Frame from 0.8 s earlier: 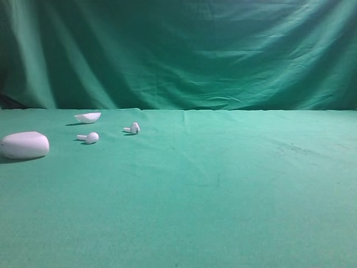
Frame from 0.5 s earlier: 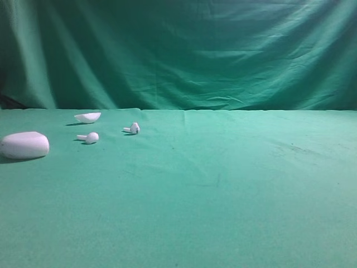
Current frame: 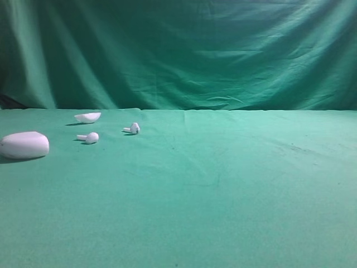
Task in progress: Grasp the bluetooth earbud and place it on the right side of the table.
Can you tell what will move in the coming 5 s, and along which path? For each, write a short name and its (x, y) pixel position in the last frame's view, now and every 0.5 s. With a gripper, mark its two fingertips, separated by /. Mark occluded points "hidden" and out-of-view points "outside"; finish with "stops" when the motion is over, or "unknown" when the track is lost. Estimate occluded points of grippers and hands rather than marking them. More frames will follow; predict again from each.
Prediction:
white bluetooth earbud: (133, 128) (133, 128) (133, 128) (133, 128) (133, 128) (133, 128) (133, 128) (135, 127) (155, 76) (178, 7) hidden
black robot gripper: outside outside outside outside (175, 59)/(185, 60) (117, 111)/(147, 109) (118, 127)/(147, 124) (125, 133)/(146, 130) (150, 79)/(161, 77) (173, 8)/(185, 7) outside

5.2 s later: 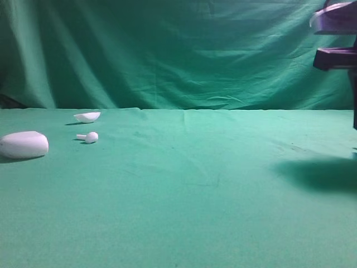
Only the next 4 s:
black robot gripper: (356, 130)/(356, 130) (347, 144)/(356, 143) (345, 105)/(356, 103) outside outside outside outside outside outside

